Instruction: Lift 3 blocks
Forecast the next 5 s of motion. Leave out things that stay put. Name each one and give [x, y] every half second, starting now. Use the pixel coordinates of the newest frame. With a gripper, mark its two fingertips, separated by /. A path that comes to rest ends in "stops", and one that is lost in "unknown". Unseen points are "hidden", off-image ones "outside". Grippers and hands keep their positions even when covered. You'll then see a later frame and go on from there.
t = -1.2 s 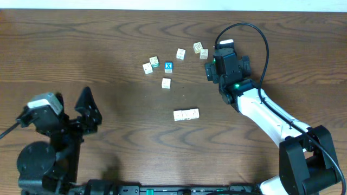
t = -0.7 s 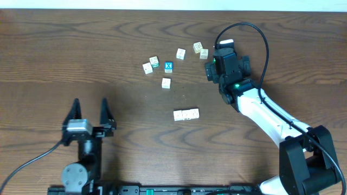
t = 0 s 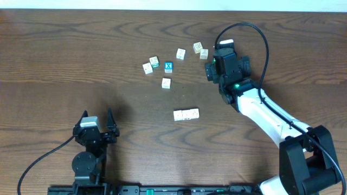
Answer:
robot's right gripper: [214, 63]/[240, 59] [214, 63]/[240, 59] [215, 66]/[241, 62] [247, 69]/[283, 68] [270, 102]/[299, 105] [260, 108]/[286, 114] stops

